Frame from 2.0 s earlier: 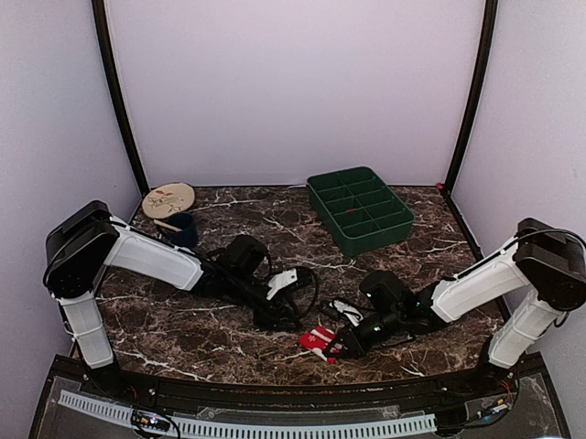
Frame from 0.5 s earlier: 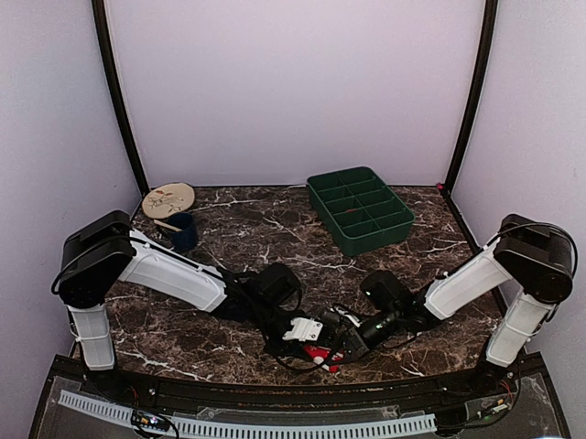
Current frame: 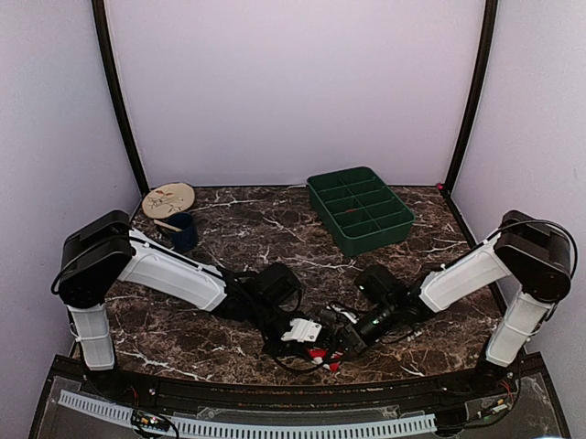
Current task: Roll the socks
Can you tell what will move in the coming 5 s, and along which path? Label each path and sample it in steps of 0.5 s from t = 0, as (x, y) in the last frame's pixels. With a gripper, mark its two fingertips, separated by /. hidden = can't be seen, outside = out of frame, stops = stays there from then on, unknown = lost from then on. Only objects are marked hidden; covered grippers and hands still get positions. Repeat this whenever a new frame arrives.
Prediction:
red and white patterned sock: (321, 355) (319, 354) (317, 353) (314, 355) (311, 354) (309, 353) (307, 353) (309, 353) (311, 353) (314, 352) (317, 345)
robot's left gripper: (313, 355)/(311, 360) (306, 355)/(304, 359) (303, 355)/(302, 358) (304, 357)/(303, 358) (301, 356)/(301, 358) (301, 356)/(300, 357) (300, 356)/(300, 356) (299, 351)/(298, 353) (291, 329)/(292, 335) (283, 314)/(288, 330) (271, 298)/(279, 327)
robot's right gripper: (325, 360)/(329, 359) (330, 350)/(337, 347) (343, 336)/(350, 329) (335, 353)/(343, 342) (327, 357)/(335, 343) (314, 366)/(322, 348) (316, 366)/(322, 350) (315, 359)/(317, 356) (312, 362)/(313, 359) (325, 363)/(327, 361) (328, 353)/(329, 351)

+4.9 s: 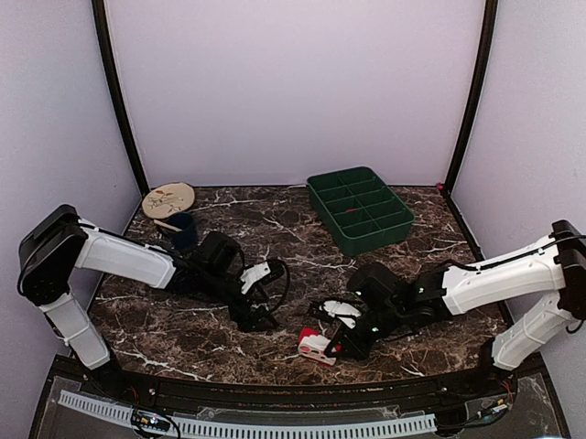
red and white patterned sock: (318, 346) (309, 337) (299, 335) (296, 334) (293, 332) (292, 333) (292, 333) (293, 331) (292, 327) (292, 322) hidden
robot's left gripper: (269, 300)/(278, 326) (291, 292)/(292, 335) (297, 303)/(291, 350) (301, 300)/(295, 344) (304, 311)/(297, 338) (301, 319)/(297, 335) (302, 304)/(292, 347) (297, 295)/(293, 341) (293, 310)/(292, 327) (293, 309)/(291, 329) (294, 315)/(293, 319)
robot's right gripper: (327, 354)/(328, 352) (318, 343)/(320, 341) (307, 339)/(308, 338) (303, 339)/(304, 338) (302, 340)/(304, 339) (303, 339)/(304, 338) (304, 342)/(305, 341) (305, 336)/(307, 335) (300, 331)/(301, 330) stops

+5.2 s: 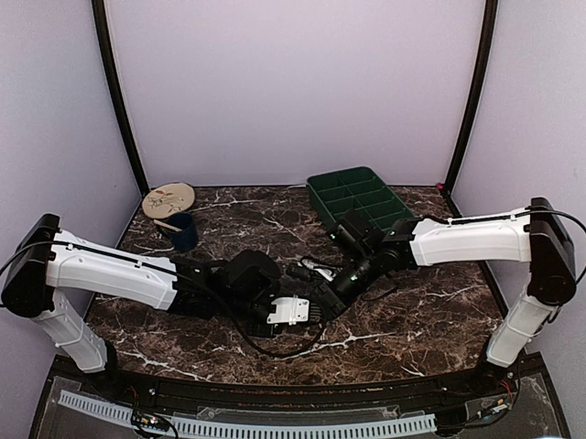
red and white patterned sock: hidden (288, 274) (281, 247) (280, 247) (274, 236) (266, 215) (270, 215) (278, 230) (285, 248) (289, 259) (287, 262)
green divided tray: (360, 209) (360, 209) (360, 209) (360, 209) (358, 215) (345, 235) (316, 269) (314, 274) stops
plain red rolled sock: (351, 212) (351, 212) hidden hidden hidden hidden (306, 281) stops
robot's left gripper: (292, 313)/(292, 317) (278, 267)/(279, 271) (276, 257)/(278, 260) (273, 258)/(276, 262) (267, 248)/(270, 251) (259, 228)/(262, 230) (262, 234)/(266, 235) (271, 244)/(274, 245) (279, 261)/(282, 262) (283, 273)/(287, 274) (280, 271)/(283, 272)
robot's right gripper: (301, 324)/(307, 321) (324, 278)/(335, 275) (326, 216)/(341, 213) (334, 223)/(347, 219) (336, 228)/(339, 226) (325, 262)/(327, 261) (305, 310)/(306, 309) (304, 294)/(318, 285) (332, 275)/(349, 268) (343, 273)/(360, 266) (345, 275)/(362, 269)

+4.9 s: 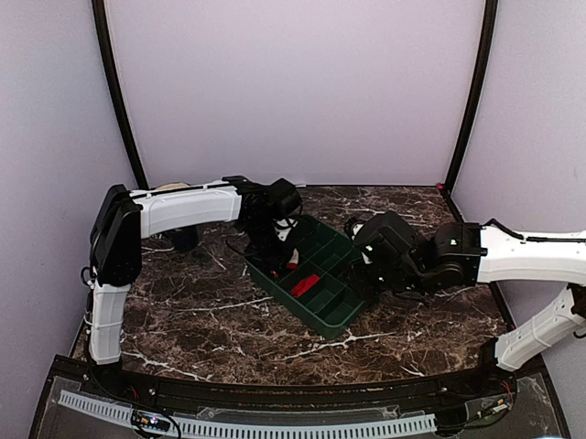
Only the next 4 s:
red and white patterned sock: (287, 262) (286, 264) (285, 266) (282, 271) (278, 273) stops
robot's left gripper: (280, 272)/(283, 273) (280, 274)/(283, 275) (280, 279)/(284, 280) (278, 277)/(290, 282) (277, 271)/(291, 277) (273, 264)/(303, 275) (267, 264)/(297, 276) (234, 235)/(267, 246) (194, 206)/(230, 218)
robot's right gripper: (345, 275)/(362, 269) (344, 274)/(361, 268) (344, 274)/(361, 268) (343, 271)/(360, 266) (340, 272)/(357, 266) (336, 270)/(353, 264) (338, 267)/(355, 261) (350, 262)/(368, 257) (395, 229)/(419, 230)

